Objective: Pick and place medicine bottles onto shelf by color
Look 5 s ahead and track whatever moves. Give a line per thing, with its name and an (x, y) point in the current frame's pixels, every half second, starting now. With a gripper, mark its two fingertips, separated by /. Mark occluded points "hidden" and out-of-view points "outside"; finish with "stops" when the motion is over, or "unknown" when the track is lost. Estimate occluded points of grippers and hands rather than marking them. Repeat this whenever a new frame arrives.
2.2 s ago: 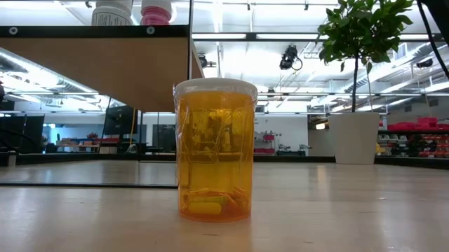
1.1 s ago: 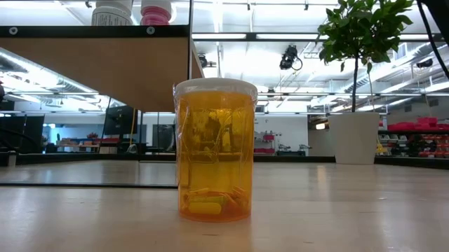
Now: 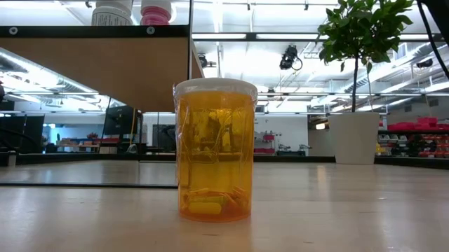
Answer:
robot's left gripper: outside outside outside outside (196, 8)/outside (201, 6)/outside (198, 7)/outside (198, 7)/outside (201, 5)/outside stops
robot's right gripper: outside outside outside outside outside outside outside outside/(212, 6) outside/(206, 7) stops

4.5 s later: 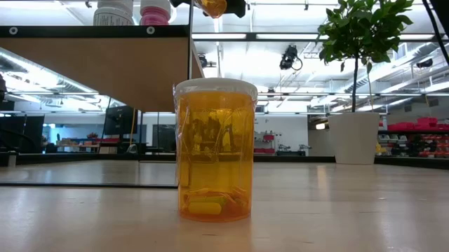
amber pill bottle: (211, 4) (211, 4) (211, 4) (211, 4) (211, 6) (209, 14) (193, 8) (192, 15) (206, 40) (207, 61) hidden
robot's left gripper: (201, 3)/outside (201, 3)/outside (201, 3)/outside (202, 3)/outside (196, 14)/outside (173, 9)/outside outside (152, 1)/outside stops
robot's right gripper: outside/(205, 12) outside/(204, 9) outside/(204, 7) outside/(204, 7) outside/(206, 14) (202, 6)/(206, 19) outside/(186, 15) (183, 5)/(189, 24) (206, 27)/(213, 44) (195, 48)/(204, 60) (190, 64)/(200, 74)

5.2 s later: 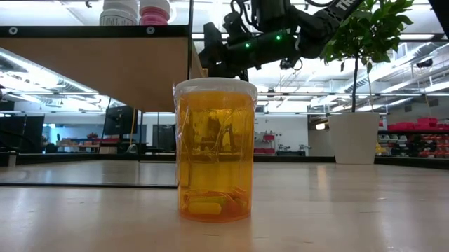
robot's right gripper: (190, 65)/(200, 74) (187, 74)/(197, 83) (183, 72)/(194, 81) (181, 73)/(191, 82) (180, 72)/(192, 82) (181, 62)/(193, 74) (198, 39)/(208, 54) (229, 8)/(235, 38) outside outside outside

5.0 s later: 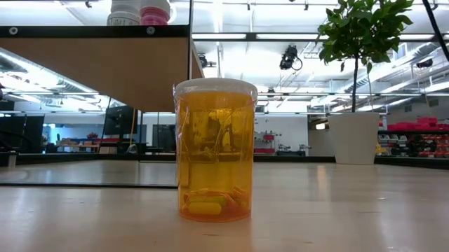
robot's right gripper: outside outside/(293, 10) (205, 21)/(304, 78) (172, 35)/(261, 86) outside/(281, 73) outside/(240, 37) (209, 26)/(229, 79) (214, 80)/(234, 111) (215, 81)/(232, 111) (220, 87)/(232, 110) (221, 88)/(233, 110)

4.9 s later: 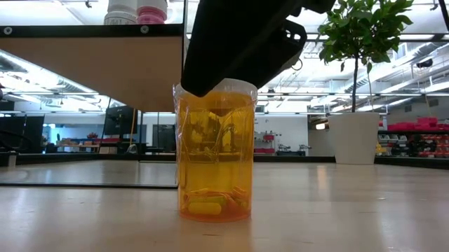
amber pill bottle: (215, 150) (213, 125) (214, 79) (220, 3) (215, 14) (224, 40) (222, 65) (212, 72) (201, 79) stops
robot's left gripper: (138, 4)/outside (138, 4)/outside (138, 4)/outside (139, 3)/outside (139, 3)/outside (143, 1)/outside outside outside outside stops
robot's right gripper: (220, 87)/(233, 110) (222, 89)/(232, 108) (221, 33)/(235, 69) outside outside/(220, 12) (215, 20)/(229, 29) (216, 52)/(227, 57) (199, 59)/(210, 64) (191, 70)/(202, 75) stops

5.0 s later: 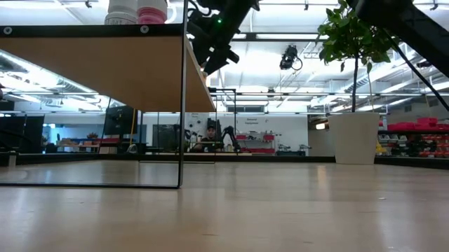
robot's left gripper: outside outside outside outside outside outside outside outside (142, 7)/outside outside outside
robot's right gripper: (190, 71)/(201, 76) (191, 76)/(202, 81) (187, 73)/(199, 79) (184, 66)/(197, 74) (186, 56)/(199, 65) outside/(188, 12) outside outside (229, 3)/(241, 15) (239, 10)/(250, 20) outside/(249, 10)

